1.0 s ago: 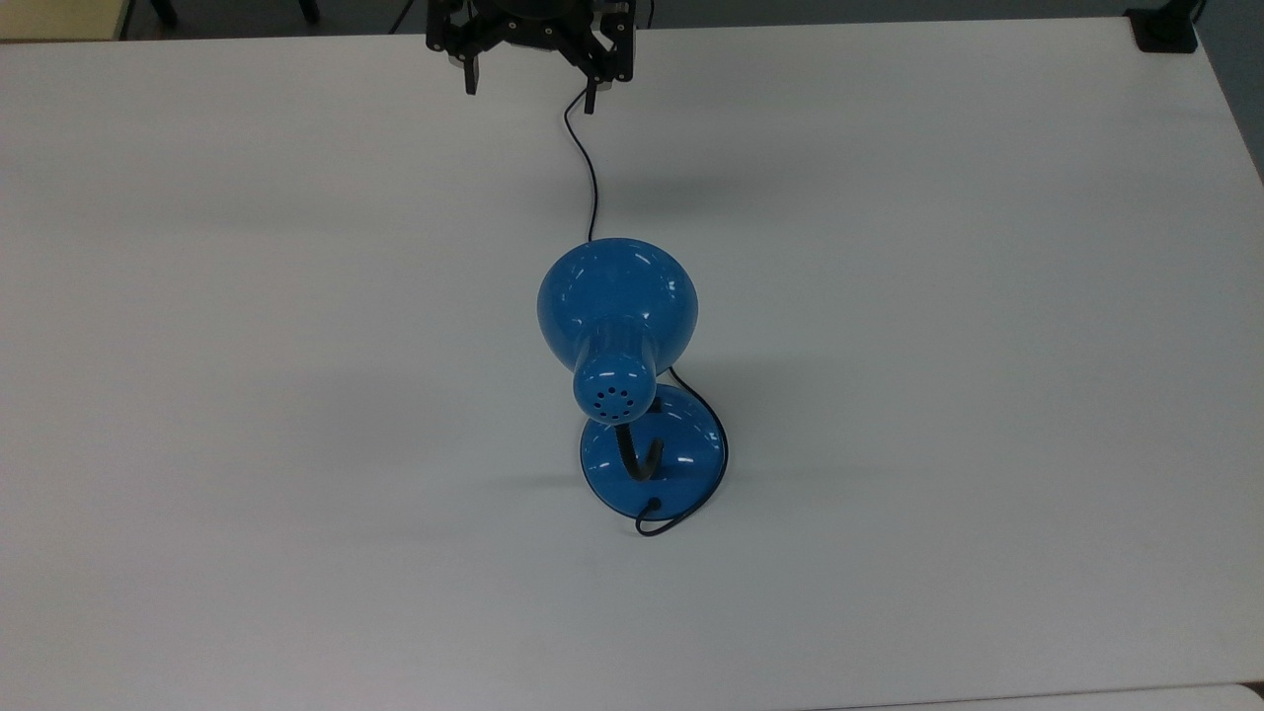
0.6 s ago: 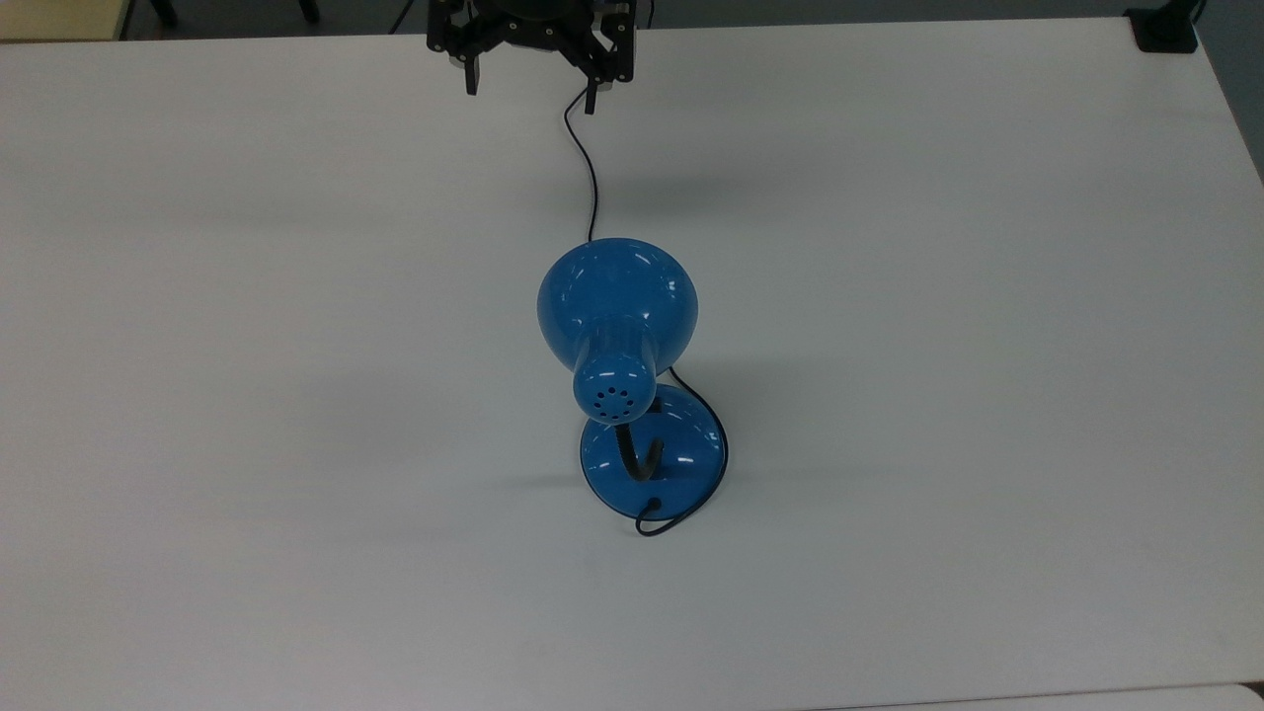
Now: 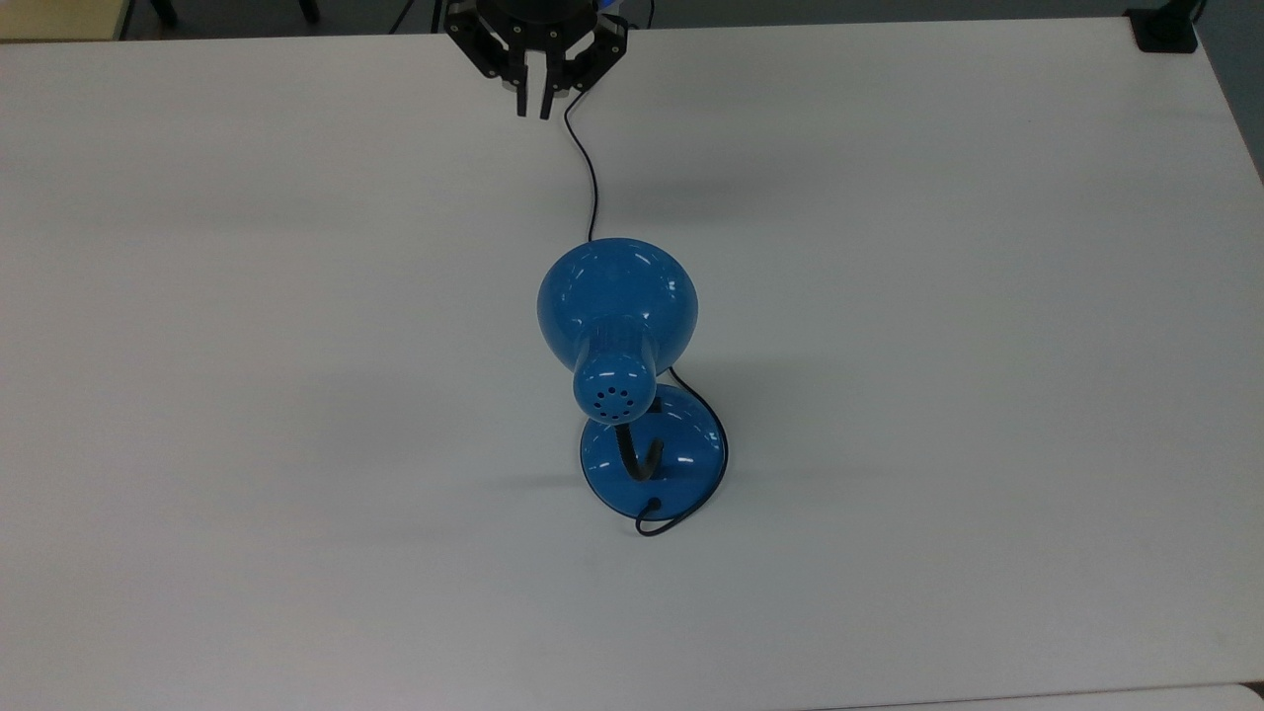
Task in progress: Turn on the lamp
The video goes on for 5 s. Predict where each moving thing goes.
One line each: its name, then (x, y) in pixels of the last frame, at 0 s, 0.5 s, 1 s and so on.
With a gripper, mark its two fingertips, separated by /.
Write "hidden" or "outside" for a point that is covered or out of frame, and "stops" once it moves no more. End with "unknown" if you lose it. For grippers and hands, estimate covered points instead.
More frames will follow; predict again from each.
gripper: (524, 108)/(547, 111) (581, 158)/(582, 158) (642, 268)/(643, 268) (674, 348)/(675, 348) (677, 389)/(677, 389) (665, 406)/(666, 406) (659, 413)/(660, 413) (659, 421)/(660, 421) (629, 338)/(630, 338) (591, 217)/(612, 220) (512, 110)/(593, 125)

